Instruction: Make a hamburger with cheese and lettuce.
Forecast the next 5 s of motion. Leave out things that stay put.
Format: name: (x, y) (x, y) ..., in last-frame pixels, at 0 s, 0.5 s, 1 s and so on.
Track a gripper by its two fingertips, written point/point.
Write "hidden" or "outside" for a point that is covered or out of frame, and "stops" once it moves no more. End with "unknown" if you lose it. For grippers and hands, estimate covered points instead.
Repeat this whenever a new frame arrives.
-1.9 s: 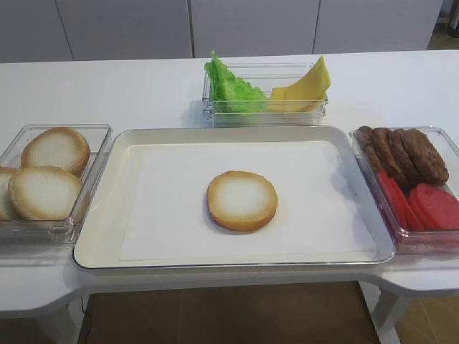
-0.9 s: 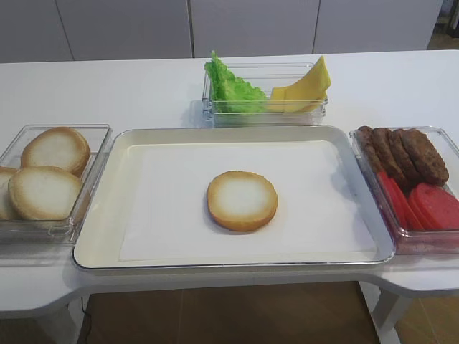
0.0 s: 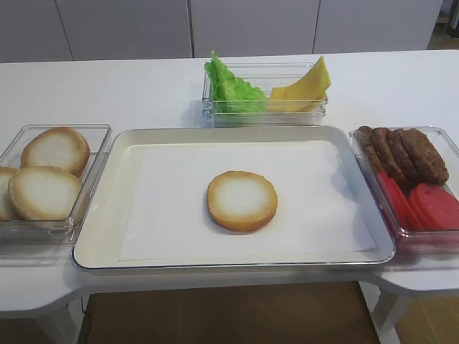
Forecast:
green lettuce leaf: (234, 87) (234, 87) (234, 87) (234, 87) (234, 87) (234, 87) (234, 87) (234, 86) (235, 80) (237, 66) (252, 36)
robot's right gripper: outside outside (336, 1)/(364, 7) (259, 27)/(279, 34) (230, 44)/(248, 50) (212, 53)/(230, 57) (214, 61)/(232, 64) (222, 67)/(232, 67) (225, 68)/(228, 69) (227, 43)/(228, 43) outside

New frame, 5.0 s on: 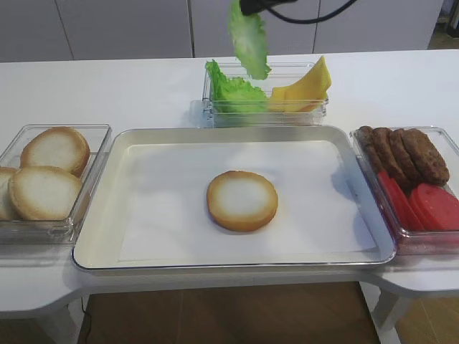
green lettuce leaf: (248, 38) (298, 13) (327, 81) (316, 134) (290, 158) (276, 169) (266, 175) (259, 182) (247, 190) (238, 194) (238, 194)
robot's right gripper: (247, 5)/(248, 5) outside (337, 39)/(337, 39) (306, 91)/(307, 91) (288, 122)/(289, 122) (267, 133)/(268, 133) (242, 144)/(243, 143) (228, 154)/(229, 154) (216, 154)/(232, 154) (236, 158)/(263, 154) (331, 97)/(364, 88)

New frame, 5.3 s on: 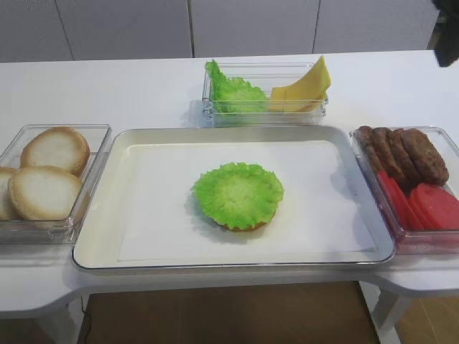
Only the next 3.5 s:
robot's right gripper: (443, 55)/outside outside outside stops

